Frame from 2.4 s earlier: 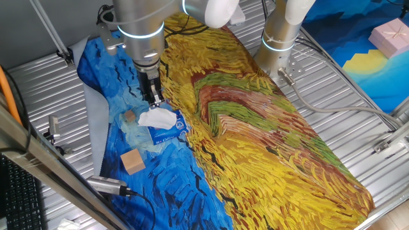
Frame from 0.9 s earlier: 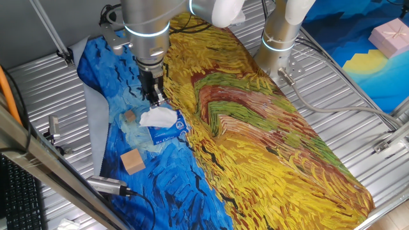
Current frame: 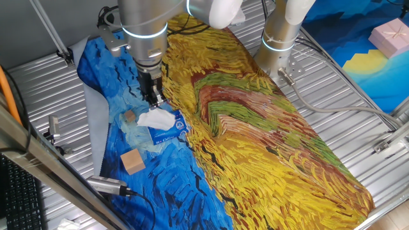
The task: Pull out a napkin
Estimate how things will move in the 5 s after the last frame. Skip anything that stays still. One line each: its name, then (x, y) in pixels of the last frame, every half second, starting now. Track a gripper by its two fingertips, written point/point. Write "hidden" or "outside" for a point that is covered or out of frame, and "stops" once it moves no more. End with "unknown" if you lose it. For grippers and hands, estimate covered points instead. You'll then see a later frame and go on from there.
white paper napkin: (157, 119) (162, 119) (164, 122) (163, 123) (157, 131) (155, 138) (153, 145) (151, 151) (149, 156) (148, 162) (147, 166)
gripper: (152, 107)/(152, 107) (157, 109)/(157, 109) (159, 111)/(159, 111) (157, 113)/(157, 113) (154, 118)/(154, 118) (151, 125)/(151, 125) (148, 133)/(148, 133) (146, 141)/(146, 141) (143, 148)/(143, 148) (140, 155)/(140, 155) (138, 163)/(138, 163)

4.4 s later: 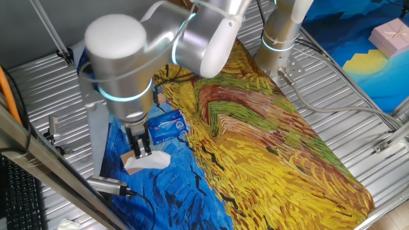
white paper napkin: (148, 161) (147, 165) (147, 170) (149, 175) (152, 182) (155, 188) (156, 190) stops
gripper: (141, 153)/(141, 153) (138, 163)/(138, 163) (138, 163)/(138, 163) (139, 163)/(139, 163) (138, 164)/(138, 164) (139, 165)/(138, 162) (139, 166)/(138, 160) (139, 167)/(138, 160) (139, 166)/(138, 160) (139, 167)/(137, 161) (138, 163)/(138, 163)

